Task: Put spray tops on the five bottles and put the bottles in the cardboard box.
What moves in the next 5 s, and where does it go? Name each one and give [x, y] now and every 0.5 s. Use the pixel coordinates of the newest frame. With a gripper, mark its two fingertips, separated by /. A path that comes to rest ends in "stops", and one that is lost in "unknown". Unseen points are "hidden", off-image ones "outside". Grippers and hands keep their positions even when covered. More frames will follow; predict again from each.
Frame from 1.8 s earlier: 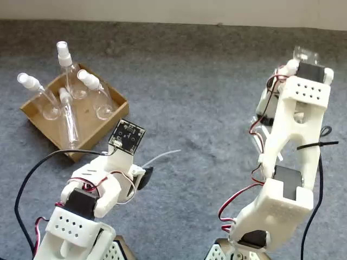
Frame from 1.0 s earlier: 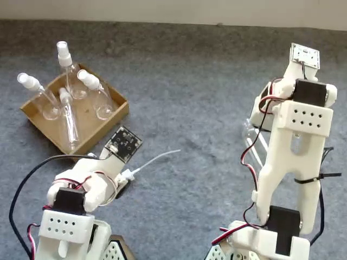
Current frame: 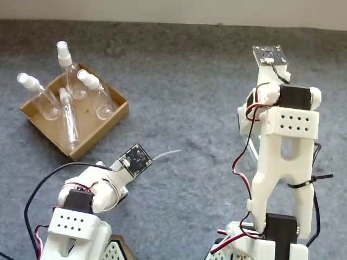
white spray top with tube: [140, 168] [139, 168] [137, 167] [137, 165] [148, 148] [116, 176] [107, 184] stops
left gripper: [115, 177]/[127, 192] [119, 177]/[128, 189] [119, 176]/[127, 185] [121, 171]/[130, 182] [144, 148]/[155, 158] [163, 137]/[184, 151] [165, 128]/[191, 144] [140, 125]/[166, 142] [132, 124]/[158, 139] [96, 136]/[122, 145] [93, 182]/[113, 191]
right gripper: [254, 141]/[272, 141] [254, 141]/[272, 141] [254, 141]/[272, 141] [254, 141]/[272, 141] [263, 141]/[280, 143] [292, 151]/[305, 157] [292, 156]/[305, 163] [291, 157]/[303, 163] [291, 157]/[303, 163] [282, 154]/[297, 160] [273, 153]/[287, 158]

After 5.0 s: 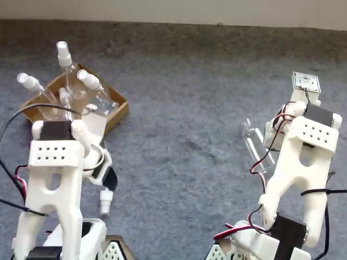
white spray top with tube: [107, 184] [112, 181] [116, 179] [137, 166] [168, 146] [191, 136] stops
left gripper: [93, 182]/[113, 191] [100, 184]/[118, 193] [107, 186]/[122, 194] [127, 177]/[138, 185] [157, 157]/[169, 165] [183, 145]/[197, 154] [198, 140]/[223, 147] [233, 148]/[259, 153] [236, 148]/[262, 150] [239, 148]/[264, 147] [240, 148]/[264, 145]
right gripper: [273, 153]/[287, 158] [272, 154]/[286, 159] [271, 155]/[284, 160] [275, 160]/[288, 165] [295, 175]/[307, 183] [304, 187]/[315, 196] [304, 189]/[314, 199] [308, 193]/[318, 204] [311, 195]/[320, 206] [314, 197]/[322, 207] [316, 199]/[324, 210]

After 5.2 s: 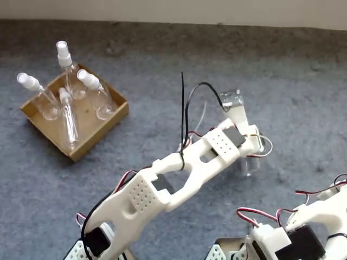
clear plastic bottle: [248, 148] [245, 149] [205, 154] [161, 152] [139, 157] [141, 156] [143, 158] [142, 163] [142, 163] [141, 162] [140, 151]
left gripper: [238, 148]/[258, 146] [238, 146]/[258, 158] [203, 146]/[218, 164] [161, 141]/[175, 156] [136, 149]/[151, 164] [137, 149]/[151, 162] [137, 151]/[152, 165] [138, 153]/[153, 171] [138, 152]/[152, 171] [138, 151]/[151, 171] [138, 140]/[151, 159]
right gripper: [317, 200]/[325, 211] [314, 198]/[322, 208] [292, 185]/[303, 193] [255, 174]/[269, 177] [232, 162]/[248, 162] [229, 155]/[246, 156] [227, 159]/[244, 159] stops

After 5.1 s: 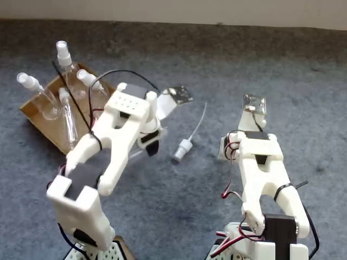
white spray top with tube: [191, 136] [191, 136] [191, 136] [191, 136] [191, 136] [191, 136] [191, 136] [191, 136] [190, 136] [190, 136] [208, 134]
clear plastic bottle: [139, 148] [147, 132] [134, 144] [118, 140] [114, 136] [114, 136] [119, 135] [115, 135] [115, 137] stops
left gripper: [138, 138]/[151, 157] [141, 122]/[153, 143] [129, 131]/[152, 147] [110, 128]/[142, 139] [100, 124]/[134, 132] [97, 123]/[132, 128] [105, 125]/[139, 125] [96, 131]/[130, 123] [97, 133]/[131, 126] stops
right gripper: [227, 159]/[244, 159] [227, 159]/[244, 159] [227, 159]/[244, 159] [227, 162]/[244, 162] [227, 162]/[243, 163] [223, 163]/[239, 163] [206, 164]/[222, 164] [196, 155]/[214, 158] [179, 146]/[196, 152] [178, 145]/[190, 150] [199, 144]/[211, 146]

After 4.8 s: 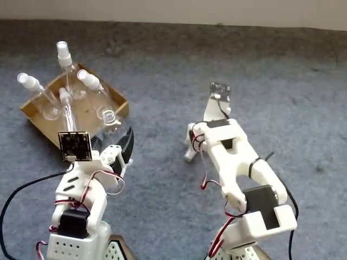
white spray top with tube: [201, 136] [218, 130] [215, 139] [215, 141] [215, 144] [215, 146] [212, 146] [211, 125] [210, 142] stops
left gripper: [98, 134]/[131, 127] [98, 134]/[131, 127] [98, 135]/[131, 128] [98, 135]/[131, 128] [99, 135]/[132, 128] [99, 135]/[132, 128] [99, 135]/[132, 128] [99, 135]/[132, 129] [99, 135]/[132, 129] [100, 132]/[133, 126] [108, 132]/[141, 128]
right gripper: [189, 145]/[201, 149] [214, 142]/[227, 140] [222, 155]/[232, 145] [224, 157]/[233, 146] [226, 159]/[234, 148] [228, 161]/[235, 150] [224, 161]/[232, 151] [228, 138]/[234, 126] [229, 150]/[231, 138] [226, 149]/[230, 135] [230, 149]/[241, 137]

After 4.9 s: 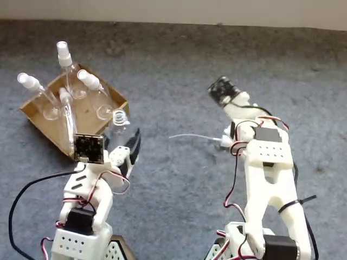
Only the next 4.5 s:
white spray top with tube: [211, 139] [211, 139] [211, 139] [211, 139] [212, 144] [217, 149] [229, 139] [233, 130] [230, 124] [228, 117]
clear plastic bottle: [121, 138] [127, 141] [127, 141] [127, 141] [127, 141] [127, 141] [136, 147] [147, 155] [158, 165] [170, 174]
left gripper: [106, 132]/[139, 128] [116, 132]/[148, 131] [116, 132]/[148, 131] [116, 132]/[148, 131] [116, 132]/[148, 131] [116, 132]/[148, 131] [127, 134]/[159, 138] [141, 140]/[171, 148] [155, 148]/[184, 160] [168, 156]/[196, 171]
right gripper: [230, 149]/[240, 136] [230, 148]/[247, 142] [228, 140]/[242, 151] [227, 135]/[240, 149] [227, 138]/[237, 152] [228, 139]/[237, 150] [234, 123]/[247, 128] [234, 111]/[250, 114] [229, 106]/[249, 108] [224, 100]/[248, 102]

